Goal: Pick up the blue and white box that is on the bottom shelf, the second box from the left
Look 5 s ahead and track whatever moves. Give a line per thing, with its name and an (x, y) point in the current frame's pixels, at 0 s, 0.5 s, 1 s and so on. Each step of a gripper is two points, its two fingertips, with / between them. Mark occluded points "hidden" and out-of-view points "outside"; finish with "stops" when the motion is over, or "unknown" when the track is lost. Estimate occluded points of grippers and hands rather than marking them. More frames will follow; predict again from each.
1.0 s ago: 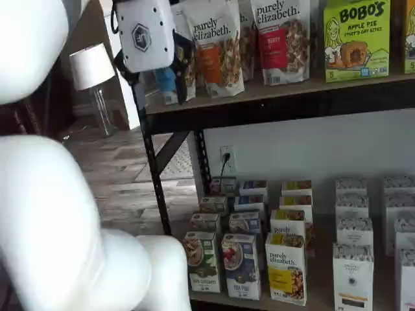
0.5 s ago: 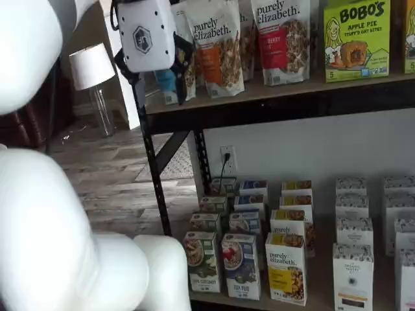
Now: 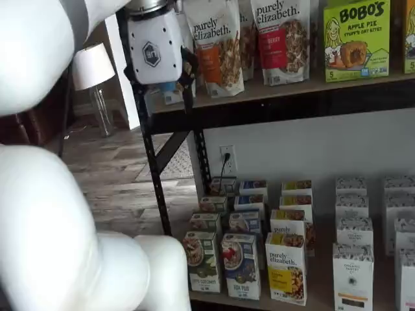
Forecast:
gripper: (152, 110)/(187, 107) (161, 132)/(195, 130) (170, 158)/(201, 157) (175, 177)/(205, 176) (179, 192)/(207, 193) (184, 207)/(211, 207) (188, 216)/(215, 216) (195, 223)/(221, 223) (205, 224)/(231, 224) (206, 228)/(231, 228) (209, 232)/(233, 232)

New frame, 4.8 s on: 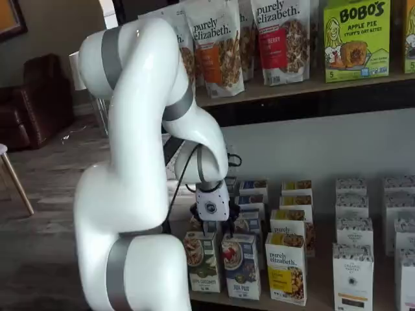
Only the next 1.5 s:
gripper: (208, 231)/(232, 231) (211, 233)/(234, 233) (215, 232)/(238, 232) (217, 232)/(240, 232)

